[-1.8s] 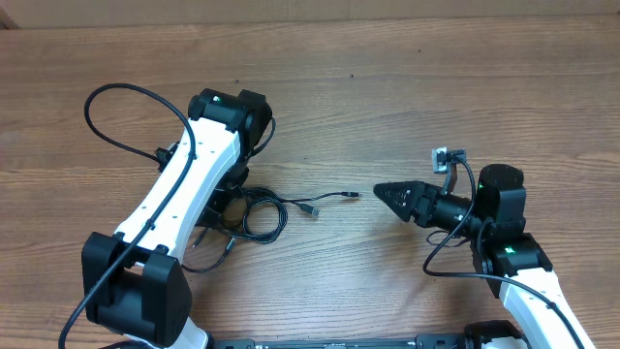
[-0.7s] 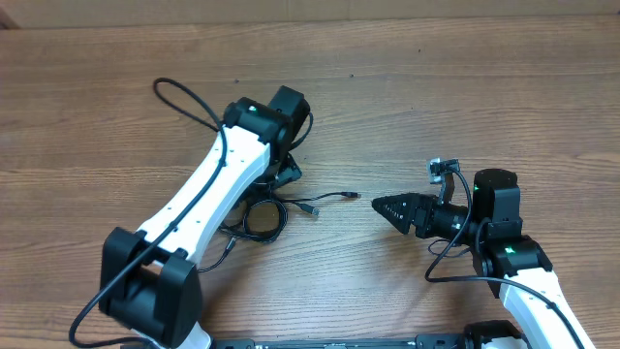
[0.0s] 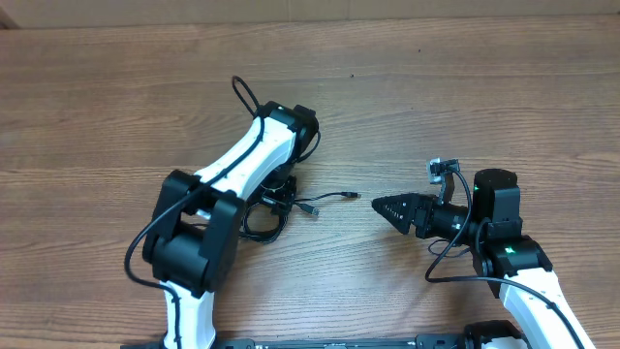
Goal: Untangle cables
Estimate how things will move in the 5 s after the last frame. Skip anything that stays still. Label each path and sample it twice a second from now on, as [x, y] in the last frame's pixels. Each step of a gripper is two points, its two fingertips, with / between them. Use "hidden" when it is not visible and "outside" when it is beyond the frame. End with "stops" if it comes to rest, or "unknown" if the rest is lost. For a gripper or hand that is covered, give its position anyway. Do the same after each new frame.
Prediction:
tangled black cables: [258, 215] [272, 211] [296, 178] [316, 135] [325, 114] [316, 103] [321, 109] [316, 114] [310, 109] [322, 105] [341, 105]
robot's left gripper: [237, 200]/[269, 214] [263, 208]/[263, 208] [288, 165]/[288, 165] [314, 108]/[314, 108] [314, 96]/[314, 96] [302, 87]/[302, 87] [301, 92]/[301, 91] [296, 101]/[296, 101] [287, 97]/[288, 97] [296, 101]/[296, 100] [315, 104]/[315, 103]
robot's right gripper: [375, 204]/[390, 203] [376, 203]/[391, 203] [376, 203]/[391, 202] [372, 189]/[378, 178] [377, 163]/[381, 157] [383, 153]/[398, 152] [381, 157]/[398, 155] [380, 160]/[396, 157] [378, 164]/[394, 160] stops

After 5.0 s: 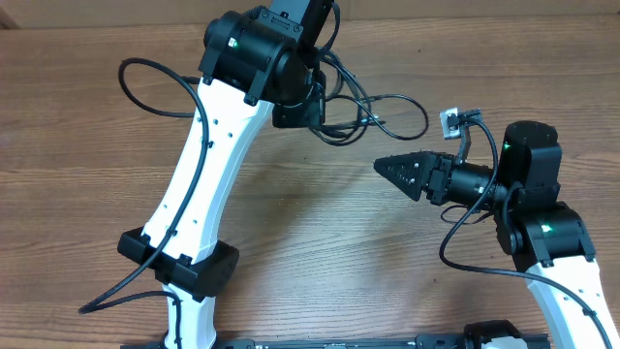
tangled black cables: [341, 105] [356, 110] [356, 109] [356, 109] [356, 110] [358, 112] [357, 114] [355, 131] [345, 148] [324, 139] [303, 131]
robot's left gripper: [315, 104]/[315, 103] [328, 109]/[328, 109] [329, 109]/[329, 108] [329, 109]/[329, 109] [329, 109]/[329, 109] [331, 111]/[331, 111] [331, 113]/[331, 113] [330, 114]/[330, 114] [312, 109]/[312, 109] [289, 100]/[289, 99] [283, 97]/[283, 97]
robot's right gripper: [377, 165]/[391, 163] [375, 159]/[389, 158] [357, 159]/[372, 153] [359, 152]/[367, 151] [363, 151]/[363, 151] [359, 150]/[369, 149] [364, 149]/[364, 149] [366, 163]/[366, 163] [368, 175]/[368, 175] [375, 186]/[375, 186] [387, 191]/[389, 191]

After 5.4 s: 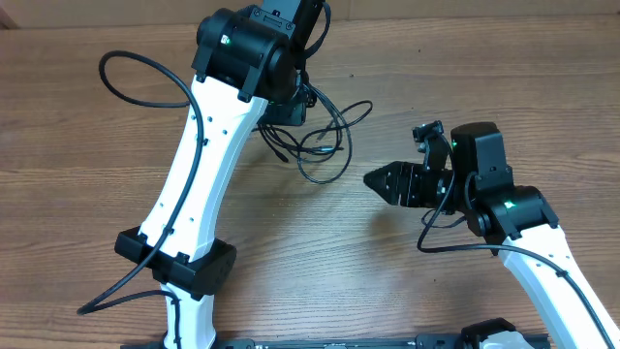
tangled black cables: [312, 135] [331, 131] [337, 135] [335, 139] [343, 157] [367, 191] [375, 187] [390, 170] [378, 162] [363, 164] [364, 159]
robot's left gripper: [292, 101]/[292, 101] [311, 100]/[311, 100] [321, 104]/[321, 104] [317, 102]/[317, 101] [306, 99]/[306, 98] [289, 91]/[289, 90] [273, 95]/[275, 91] [264, 102]/[285, 85] [280, 95]/[313, 78] [289, 87]/[333, 81] [281, 106]/[321, 92]
robot's right gripper: [366, 178]/[386, 180] [362, 168]/[381, 169] [363, 167]/[375, 168] [368, 169]/[368, 169] [382, 193]/[382, 193] [412, 204]/[412, 204] [407, 191]/[407, 191] [407, 115]/[407, 115] [390, 119]/[390, 119] [371, 116]/[371, 116] [367, 90]/[367, 90]

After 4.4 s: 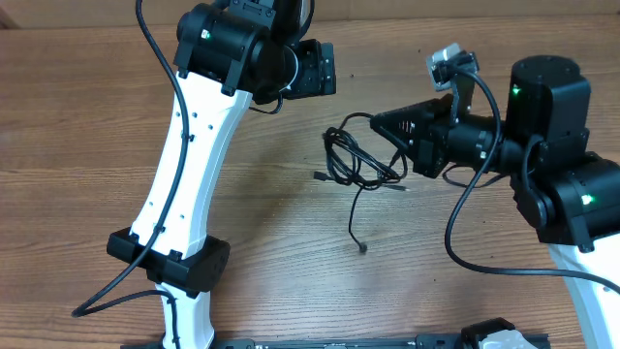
tangled black cables: [362, 165] [364, 160] [365, 155] [367, 151] [371, 151] [373, 149] [377, 135] [392, 119] [382, 123] [382, 131] [381, 130]
robot's left gripper: [289, 88]/[333, 80] [285, 101]/[324, 91] [307, 117]/[340, 87] [322, 124]/[352, 87] [331, 130]/[364, 83] [334, 133]/[370, 80] [323, 111]/[364, 70] [304, 64]/[349, 70] [320, 69]/[328, 122] [340, 71]/[340, 130] [361, 111]/[361, 115]
robot's right gripper: [374, 120]/[374, 120] [367, 95]/[367, 95] [364, 90]/[364, 90] [367, 76]/[367, 76] [370, 65]/[370, 65] [390, 51]/[390, 51] [391, 49]/[391, 49] [417, 39]/[417, 39] [415, 39]/[415, 39] [415, 46]/[415, 46] [415, 46]/[415, 46]

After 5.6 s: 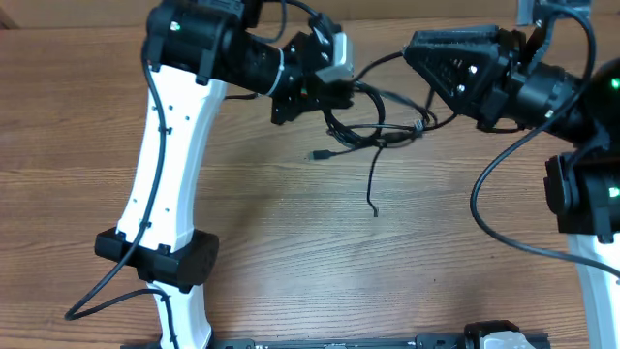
tangled black cables: [376, 121] [349, 87] [338, 75] [338, 75] [343, 78] [352, 80] [361, 82] [322, 85] [296, 87] [311, 89] [335, 97]
robot's left gripper: [347, 97]/[347, 98] [305, 75]/[305, 75] [298, 65]/[299, 66] [307, 65]/[307, 65] [311, 70]/[311, 70] [320, 70]/[320, 71] [321, 71]/[321, 71] [286, 81]/[286, 81] [274, 82]/[274, 82] [292, 78]/[292, 79] [316, 88]/[316, 88]
robot's right gripper: [412, 48]/[417, 39] [413, 43]/[440, 55] [399, 80]/[425, 92] [386, 71]/[409, 81] [387, 55]/[412, 64] [403, 64]/[434, 80] [468, 81]/[514, 106] [542, 85]/[586, 120] [496, 78]/[534, 109] [417, 94]/[443, 99] [352, 105]/[382, 95]

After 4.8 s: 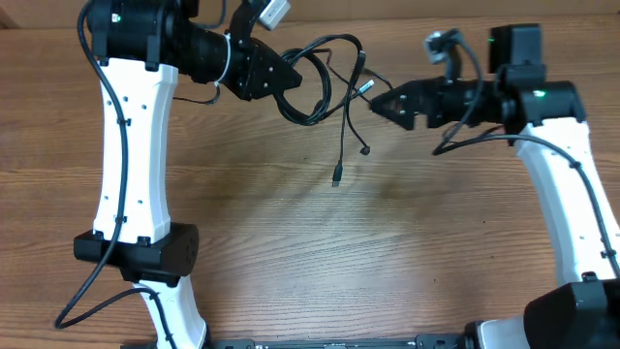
tangled black cables: [324, 89] [344, 99] [345, 102] [332, 111] [313, 113] [299, 116] [300, 122] [298, 114] [294, 114] [294, 112] [287, 126]
robot's left gripper: [301, 80]/[301, 80] [326, 93]/[326, 93] [324, 93]/[324, 93] [310, 93]/[310, 93] [300, 91]/[301, 91] [269, 89]/[270, 89] [268, 89]/[269, 89] [264, 86]/[264, 86] [259, 86]/[259, 85] [260, 85]/[260, 85] [256, 92]/[264, 78]
robot's right gripper: [370, 105]/[396, 98] [373, 94]/[416, 96] [452, 94]/[500, 115] [411, 96]/[452, 108] [361, 116]/[383, 109] [321, 140]/[346, 120] [294, 123]/[319, 96] [295, 100]/[306, 87] [292, 99]/[307, 76] [293, 95]/[299, 84] [294, 99]/[294, 99]

